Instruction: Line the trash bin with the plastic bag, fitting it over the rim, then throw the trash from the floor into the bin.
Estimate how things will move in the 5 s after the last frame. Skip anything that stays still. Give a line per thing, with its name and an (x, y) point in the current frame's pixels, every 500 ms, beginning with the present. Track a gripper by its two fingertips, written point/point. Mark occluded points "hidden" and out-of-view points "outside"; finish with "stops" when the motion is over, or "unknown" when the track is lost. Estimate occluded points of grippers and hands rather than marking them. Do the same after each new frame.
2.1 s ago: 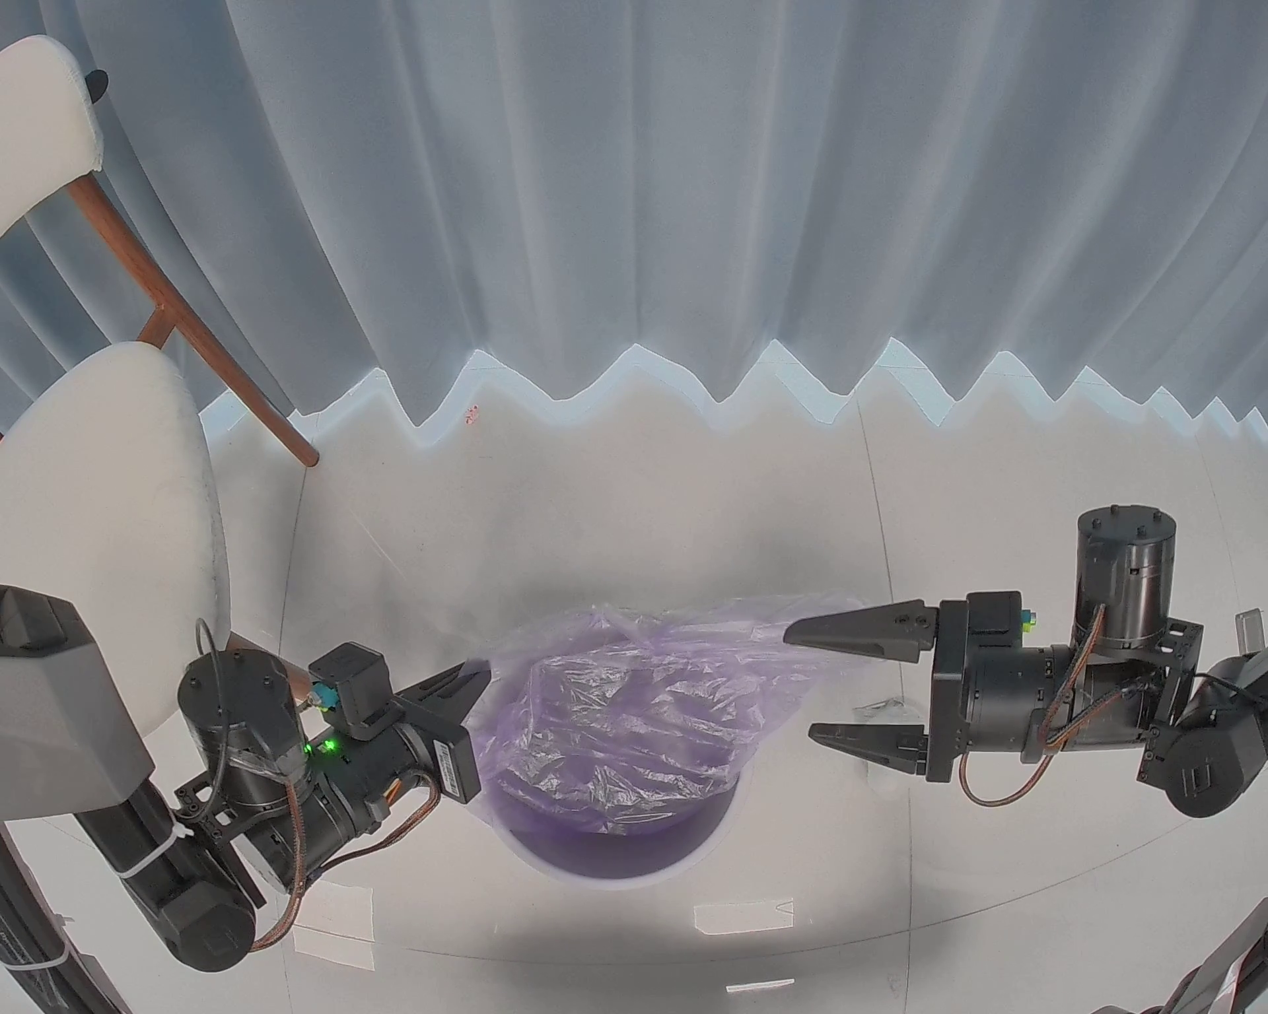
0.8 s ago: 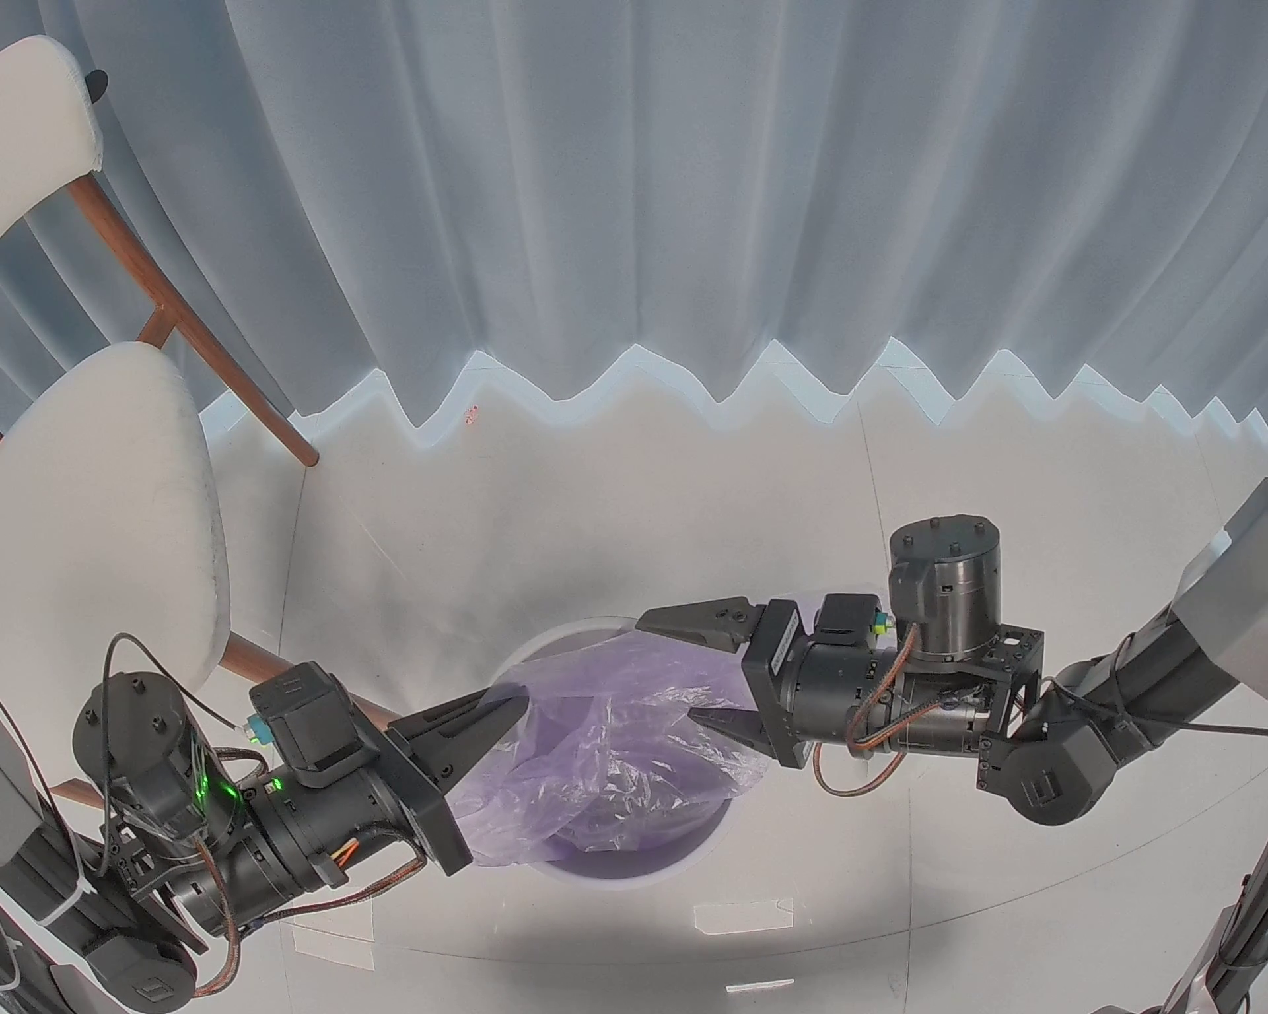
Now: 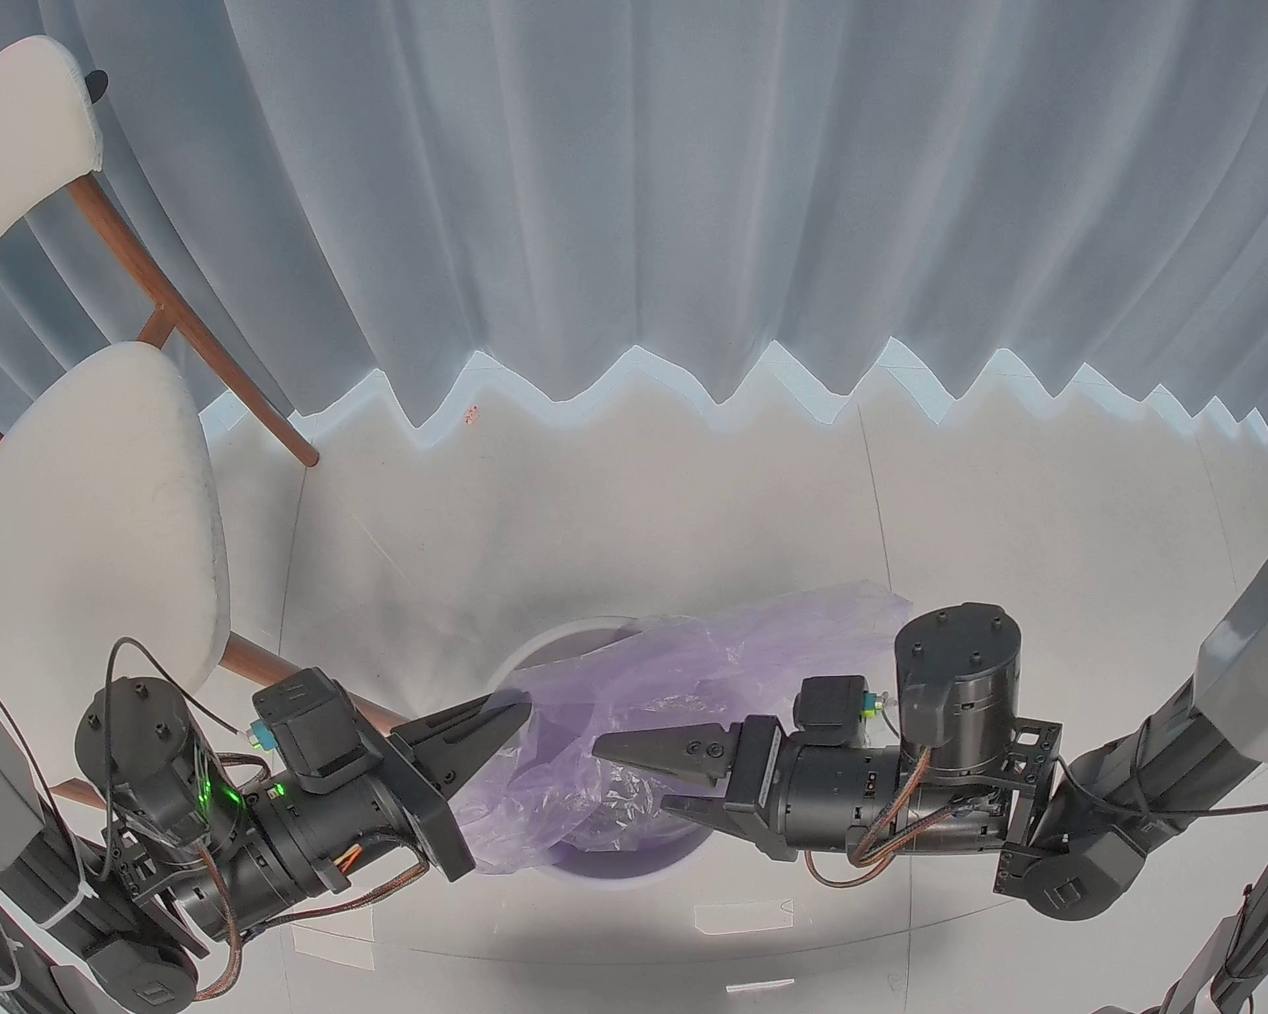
purple plastic bag: (648, 733) (634, 757) (632, 753) (634, 740) (635, 736) (640, 736) (638, 756) (622, 780) (618, 789) stops
robot's left gripper: (519, 699)/(524, 702) (534, 720)/(539, 724) (532, 734)/(537, 738) (530, 736)/(536, 740) (528, 734)/(534, 739) (480, 702)/(485, 706) (448, 745)/(453, 747) (442, 792)/(447, 794) (424, 799)/(429, 801) (411, 795)/(416, 797) (417, 788)/(422, 790)
robot's right gripper: (604, 753)/(670, 809) (583, 715)/(660, 782) (647, 653)/(726, 736) (638, 632)/(717, 717) (679, 700)/(684, 705) (732, 733)/(737, 738) (768, 871)/(773, 873) (722, 890)/(727, 891) (745, 904)/(750, 905) (761, 878)/(766, 879) (763, 865)/(768, 866)

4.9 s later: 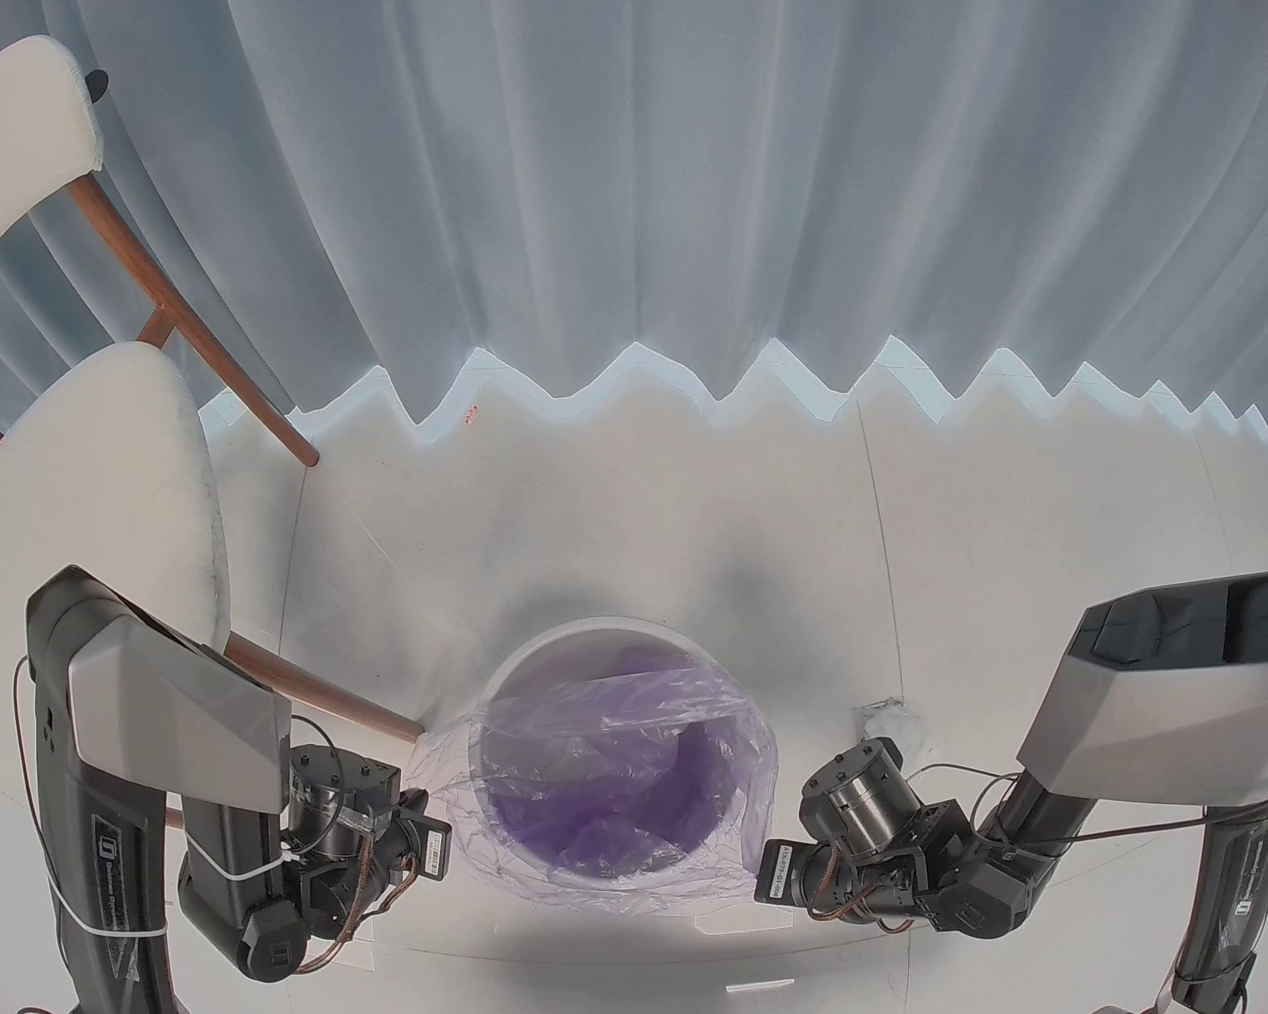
robot's left gripper: (417, 796)/(421, 798) (383, 774)/(442, 790) (344, 778)/(448, 808) (356, 716)/(471, 751) (414, 465)/(535, 437) (521, 327)/(539, 181) (585, 474)/(616, 350) (535, 564)/(646, 622) (496, 628)/(571, 720) (497, 637)/(555, 734) (533, 632)/(588, 727)
robot's right gripper: (766, 875)/(771, 876) (758, 861)/(779, 864) (732, 866)/(821, 873) (730, 828)/(817, 839) (778, 703)/(837, 746) (819, 664)/(857, 720) (828, 663)/(860, 723) (831, 667)/(866, 720) (844, 734)/(928, 719) (831, 814)/(926, 774) (820, 815)/(914, 777)

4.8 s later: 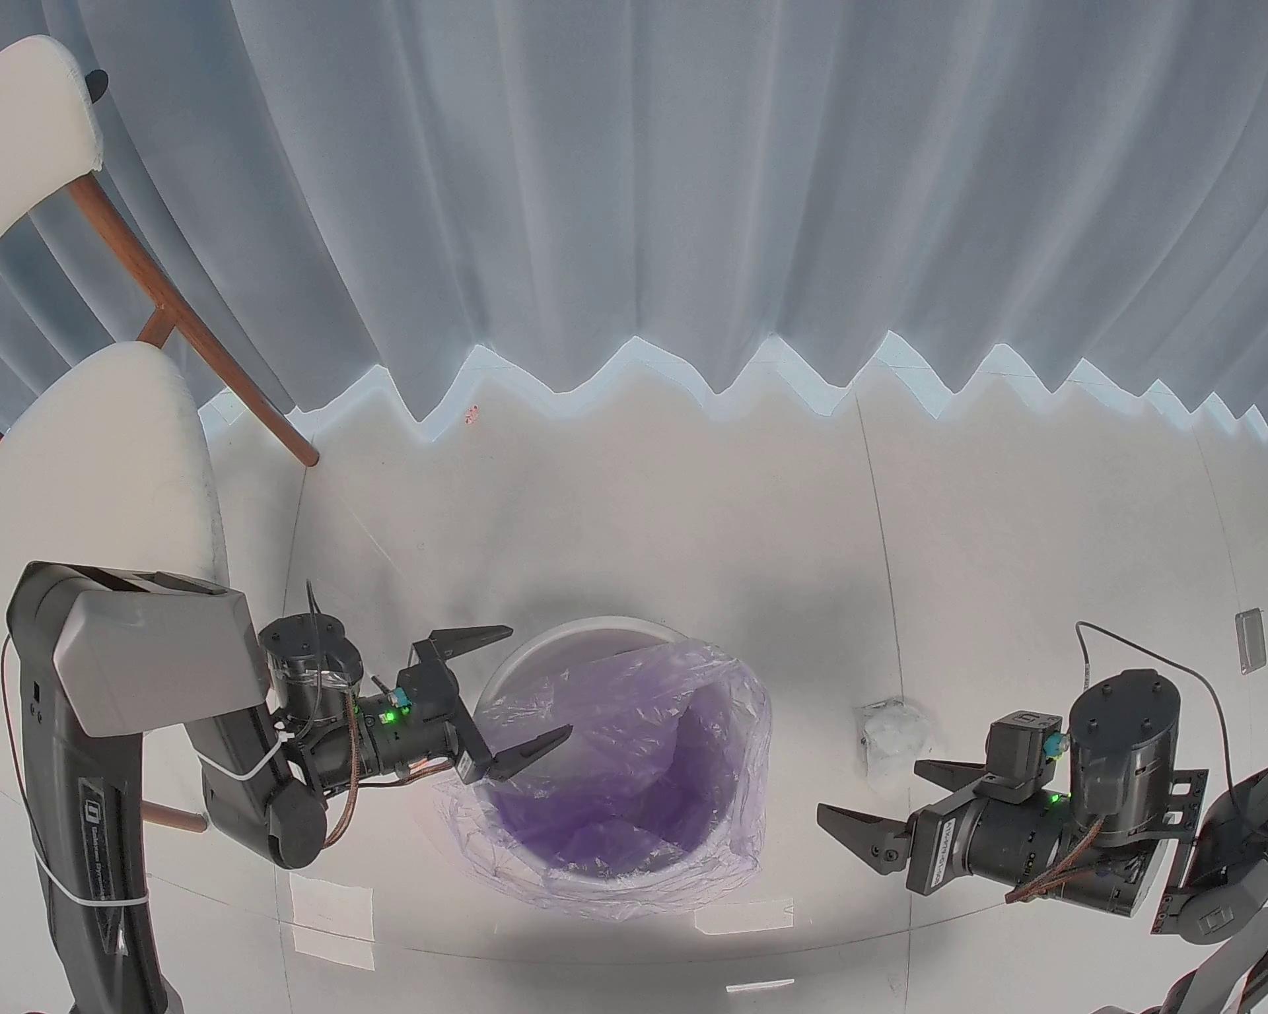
purple plastic bag: (610, 782) (610, 782) (606, 783) (602, 784) (600, 782) (599, 767) (605, 735) (616, 717) (612, 729) (612, 737) (612, 745)
robot's left gripper: (510, 634)/(566, 727) (557, 621)/(612, 721) (573, 646)/(576, 651) (557, 668)/(560, 673) (548, 672)/(550, 677) (532, 647)/(536, 650) (528, 566)/(531, 566) (537, 564)/(538, 564) (536, 573)/(538, 573) (539, 588)/(541, 587) (536, 608)/(538, 608)
robot's right gripper: (827, 813)/(922, 773) (811, 816)/(906, 779) (780, 833)/(876, 793) (696, 771)/(801, 735) (722, 773)/(750, 763) (734, 729)/(739, 728) (760, 644)/(763, 646) (772, 596)/(775, 598) (766, 618)/(769, 620) (770, 643)/(773, 646) (771, 662)/(774, 664)

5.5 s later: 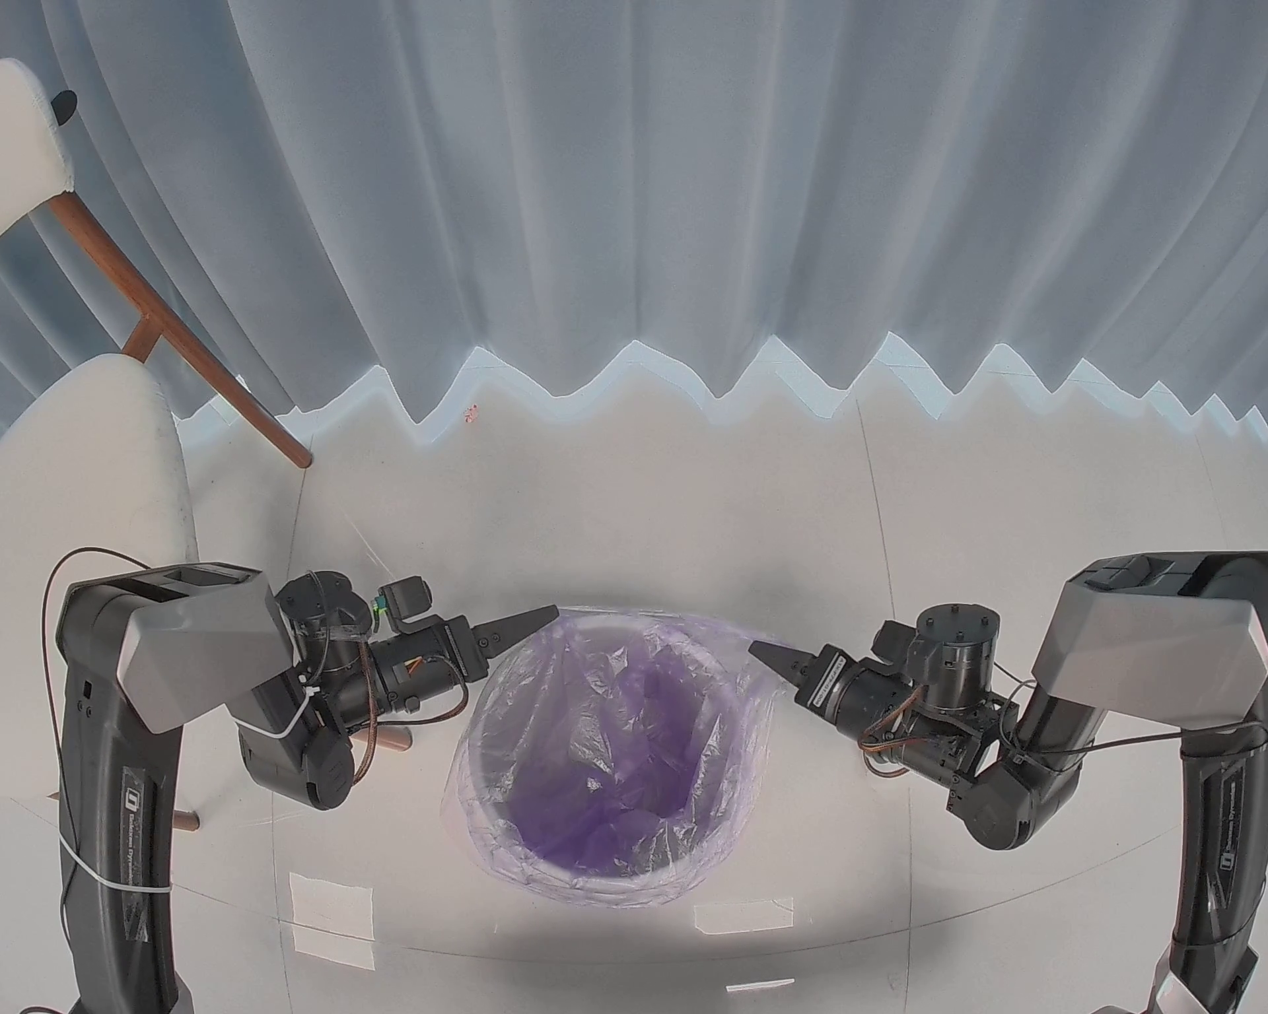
purple plastic bag: (612, 753) (616, 745) (616, 745) (620, 743) (623, 739) (625, 737) (620, 742) (617, 747) (616, 747) (615, 745) (615, 725)
robot's left gripper: (524, 616)/(547, 610) (504, 588)/(539, 579) (507, 587)/(554, 608) (508, 602)/(556, 626) (508, 611)/(557, 642) (524, 632)/(529, 636) (496, 611)/(498, 612) (495, 622)/(497, 622) (469, 600)/(518, 614) (443, 529)/(495, 532) (393, 388)/(433, 385)
robot's right gripper: (757, 650)/(795, 675) (767, 666)/(823, 702) (738, 721)/(810, 734) (787, 741)/(791, 742) (813, 734)/(817, 735) (808, 743)/(812, 743) (810, 748)/(813, 749) (805, 750)/(809, 751) (784, 743)/(834, 758) (789, 715)/(836, 757) (824, 713)/(878, 740)

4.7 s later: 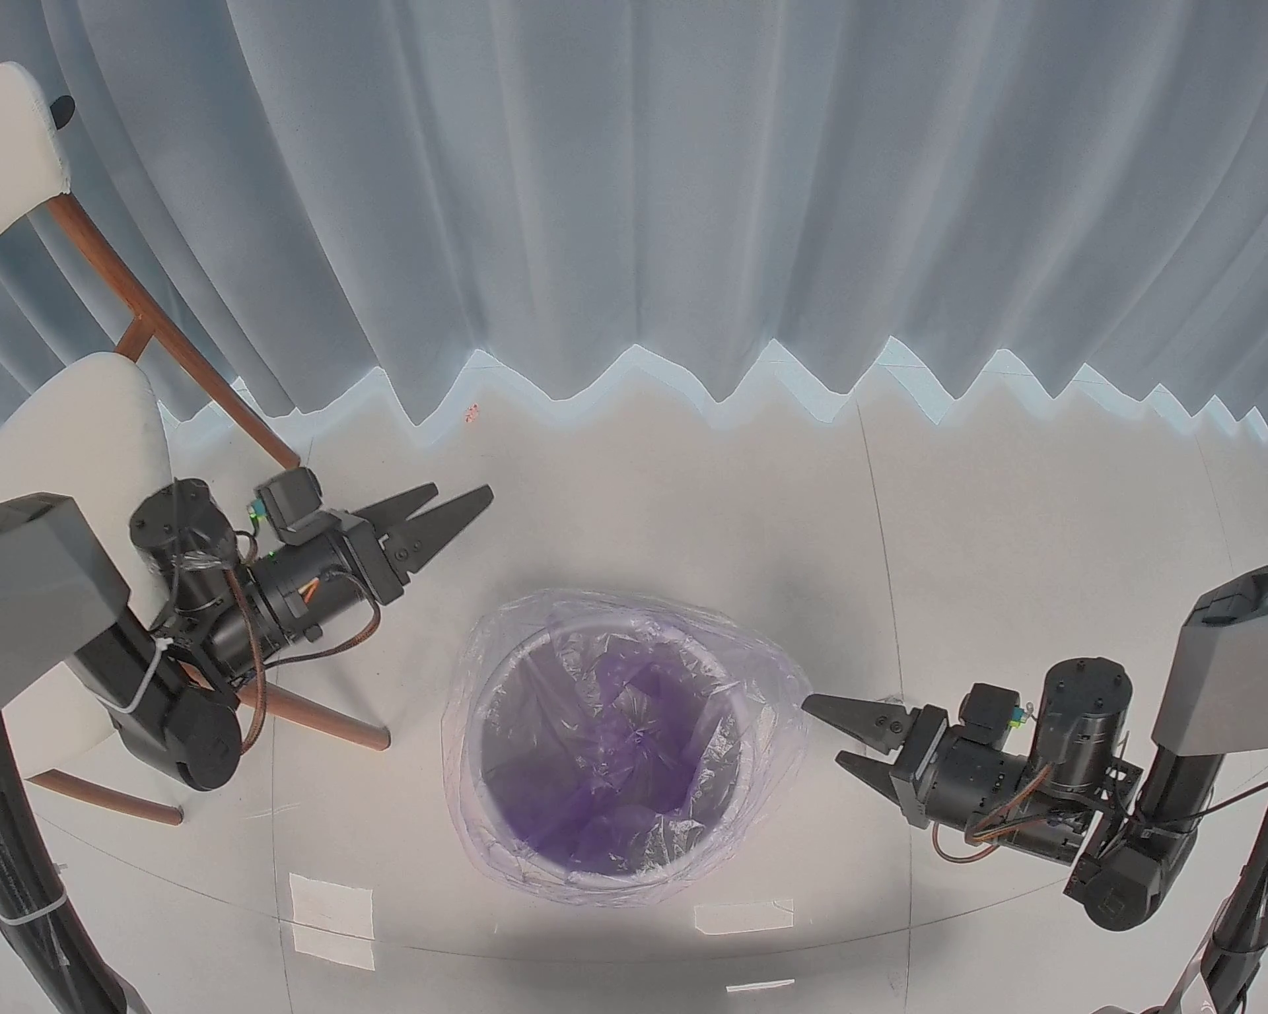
purple plastic bag: (614, 745) (615, 712) (616, 684) (616, 682) (616, 687) (617, 688) (618, 689) (618, 689) (618, 689) (614, 679) (620, 691)
white chair with wooden legs: (93, 491) (100, 466) (105, 446) stops
robot's left gripper: (431, 486)/(482, 493) (352, 322)/(383, 310) (324, 292)/(351, 281) (339, 321)/(385, 344) (355, 342)/(402, 370) (357, 345)/(403, 373) (362, 351)/(409, 382) (364, 354)/(411, 385) stops
robot's right gripper: (812, 711)/(844, 764) (796, 698)/(857, 722) (755, 634)/(816, 650) (800, 635)/(803, 636) (797, 675)/(799, 676) (788, 717)/(844, 749) (728, 850)/(802, 853) (650, 828)/(728, 822) (626, 822)/(703, 808) (665, 811)/(673, 810) (666, 817)/(671, 816)

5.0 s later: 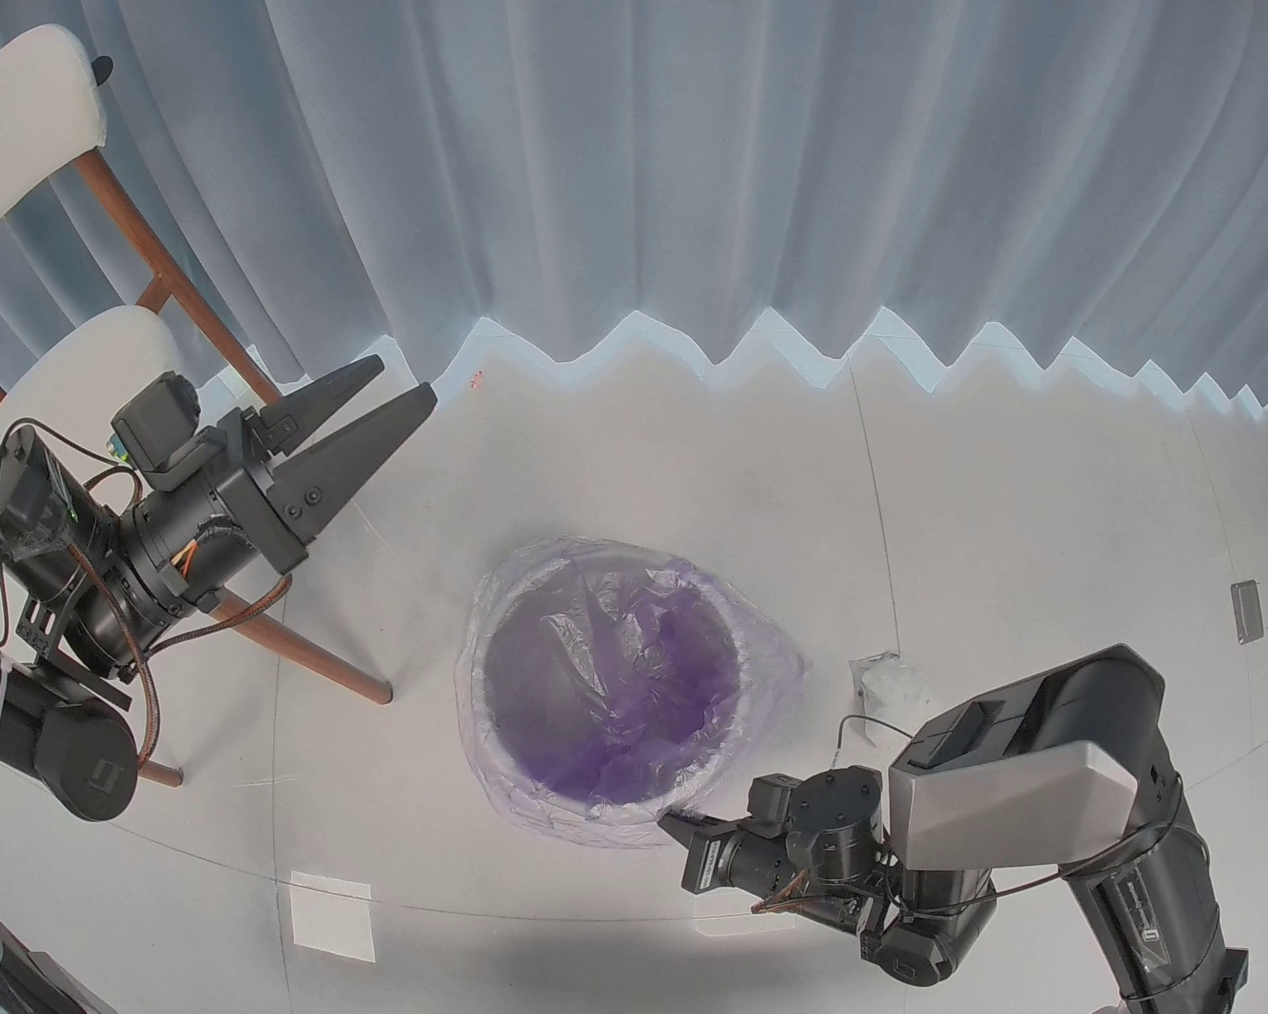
purple plastic bag: (620, 691) (620, 691) (620, 691) (620, 691) (619, 690) (617, 690) (602, 690) (533, 691) (521, 735) (509, 719) (454, 677)
white chair with wooden legs: (105, 446) (105, 446) (105, 446) (105, 446) (103, 446) (102, 447) (94, 450) (61, 459) (48, 493) (46, 481) (34, 463)
robot's left gripper: (369, 361)/(416, 393) (383, 376)/(434, 416) (375, 366)/(426, 405) (361, 347)/(411, 379) (359, 335)/(408, 363) (331, 267)/(369, 269) (299, 233)/(329, 225) (285, 246)/(316, 239) (272, 237)/(303, 227) (267, 211)/(294, 196) (262, 221)/(291, 207)
robot's right gripper: (666, 817)/(671, 816) (676, 809)/(684, 807) (649, 846)/(726, 834) (741, 904)/(813, 880) (856, 759)/(913, 753) (872, 673)/(936, 683) (876, 595)/(942, 612) (860, 634)/(931, 639) (838, 693)/(907, 692) (821, 709)/(890, 706) (804, 676)/(874, 675)

